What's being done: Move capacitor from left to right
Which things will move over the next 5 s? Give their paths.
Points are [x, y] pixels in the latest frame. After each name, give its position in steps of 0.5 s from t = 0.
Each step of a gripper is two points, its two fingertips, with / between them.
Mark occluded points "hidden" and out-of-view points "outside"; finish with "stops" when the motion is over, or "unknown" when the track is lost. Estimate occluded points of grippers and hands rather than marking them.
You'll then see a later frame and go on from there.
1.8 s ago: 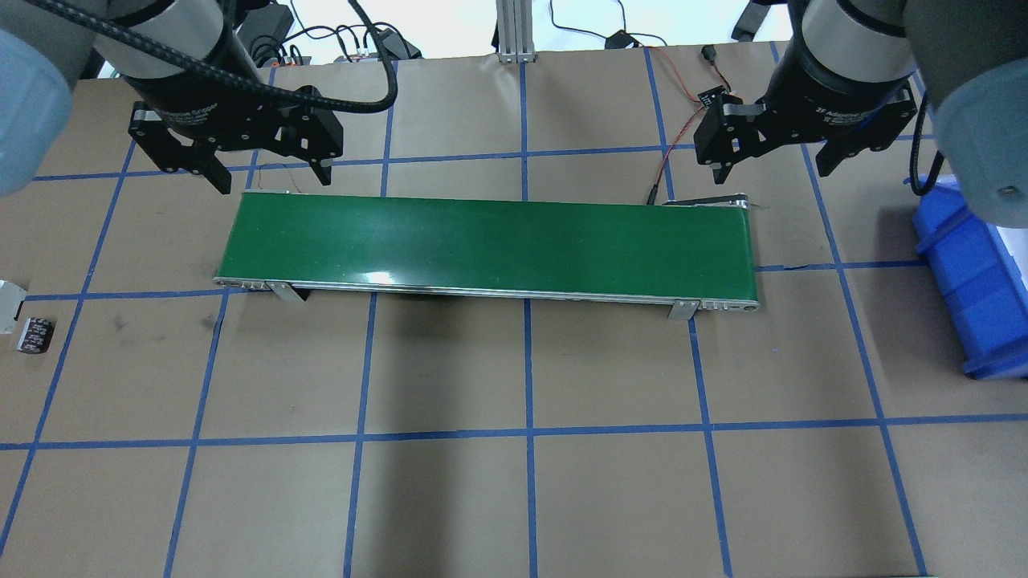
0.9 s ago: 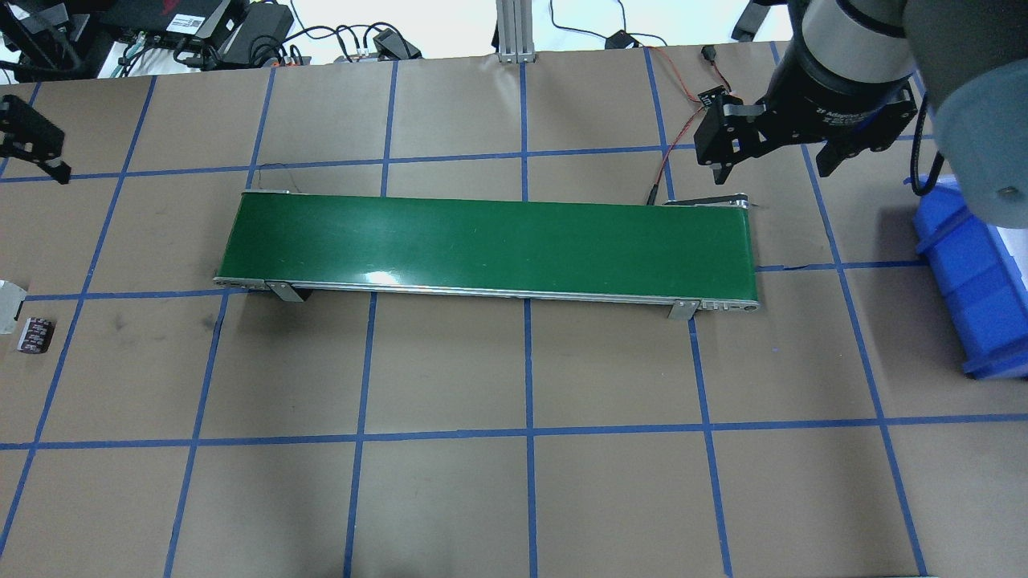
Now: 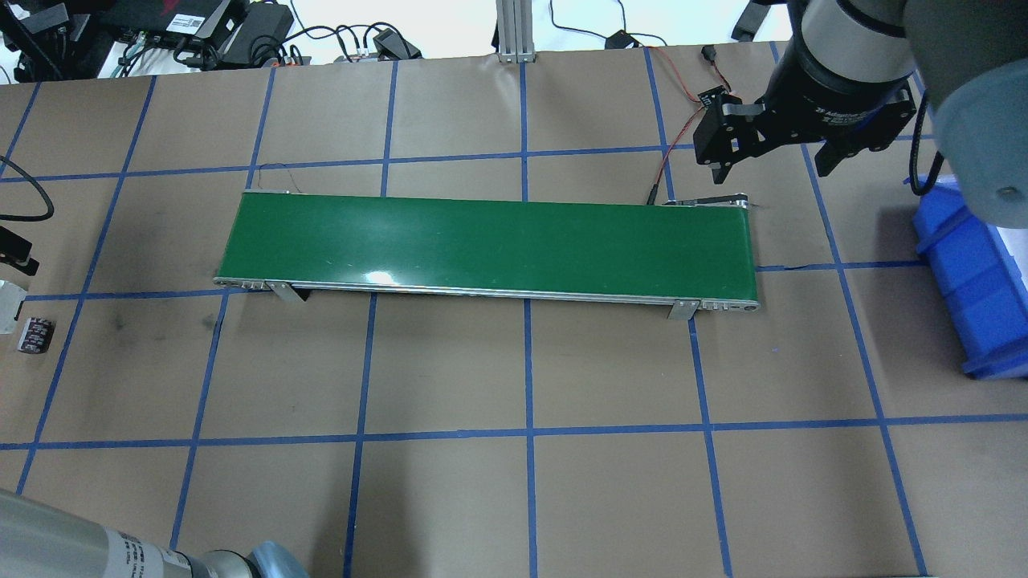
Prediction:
small black capacitor: [35, 336] [35, 336] [35, 336] [35, 336] [37, 336] [39, 336] [64, 317] [105, 286] [145, 255] [195, 239] [251, 232]
robot's left gripper: outside/[32, 269] outside/[53, 293] [14, 311]/[68, 308] [9, 324]/[62, 322] [19, 334]/[63, 332] [32, 338]/[60, 337] [32, 336]/[50, 336] [40, 310]/[59, 310] [114, 260]/[135, 260] [205, 232]/[228, 232] [244, 234]/[265, 234]

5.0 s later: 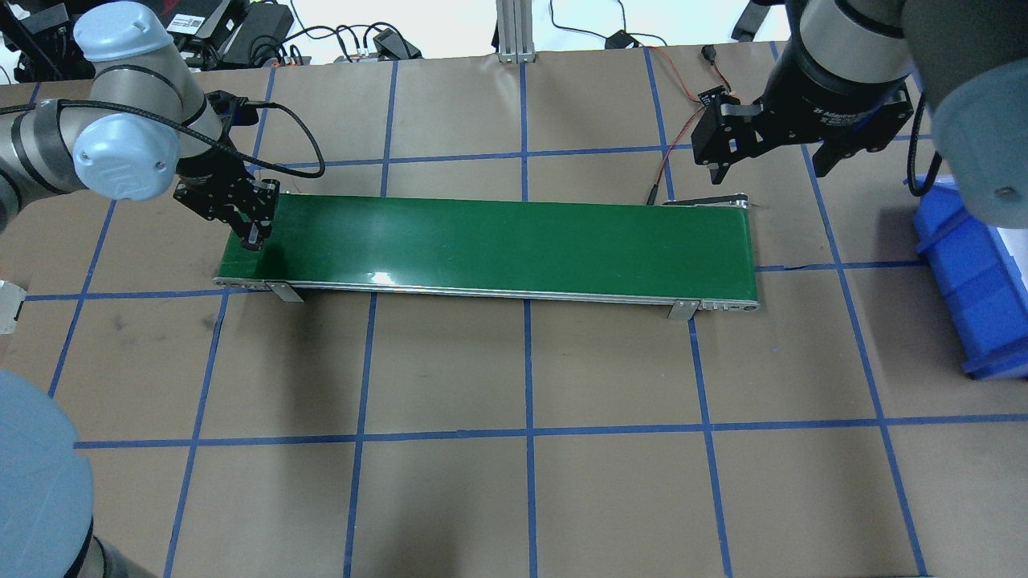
small black capacitor: [254, 231] [268, 220] [272, 218] [279, 219] [291, 222] [319, 223] [347, 224] [372, 226] [401, 226] [429, 227] [457, 228]
robot's left gripper: [246, 233]/[267, 233] [259, 220]/[279, 221] [262, 217]/[283, 218] [265, 215]/[286, 216] [266, 211]/[320, 207] [270, 198]/[334, 194] [223, 185]/[305, 179] [205, 162]/[292, 155] [202, 155]/[289, 147] [242, 154]/[324, 140] [214, 160]/[301, 151]
robot's right gripper: [717, 175]/[812, 169] [716, 175]/[811, 168] [716, 175]/[811, 168] [716, 175]/[811, 168] [717, 175]/[812, 168] [720, 175]/[814, 167] [717, 186]/[803, 170] [700, 202]/[775, 188] [695, 195]/[766, 183] [657, 206]/[720, 199] [644, 224]/[695, 223]

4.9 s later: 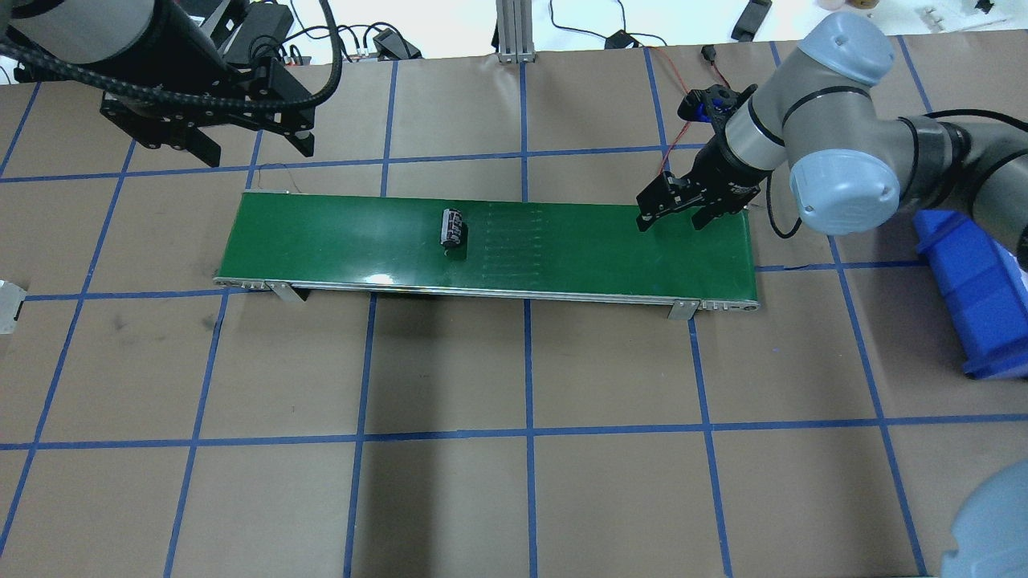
small black capacitor: [451, 228] [481, 229] [512, 229] [540, 230] [568, 232] [595, 232] [625, 233] [658, 234] [679, 233] [720, 208] [821, 182]
robot's right gripper: [644, 222]/[696, 220] [655, 226]/[708, 229] [654, 220]/[708, 227] [656, 216]/[710, 222] [656, 218]/[709, 220] [654, 217]/[706, 217] [642, 213]/[695, 219] [636, 219]/[688, 226] [658, 227]/[688, 229] [701, 197]/[723, 197] [862, 157]/[886, 152]

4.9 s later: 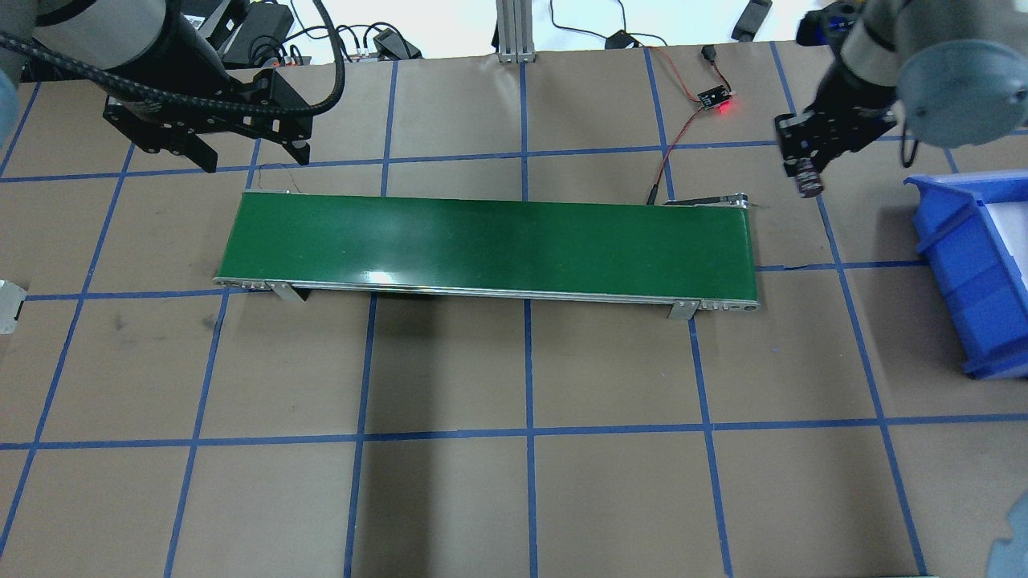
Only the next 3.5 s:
small black capacitor: [806, 178] [885, 201] [965, 223] [1016, 239] [1002, 239] stops
robot's right gripper: [824, 161]/[848, 157] [1025, 187]/outside outside outside [1017, 198]/outside [853, 150]/[929, 133] [690, 168]/[776, 150] [656, 180]/[742, 160]

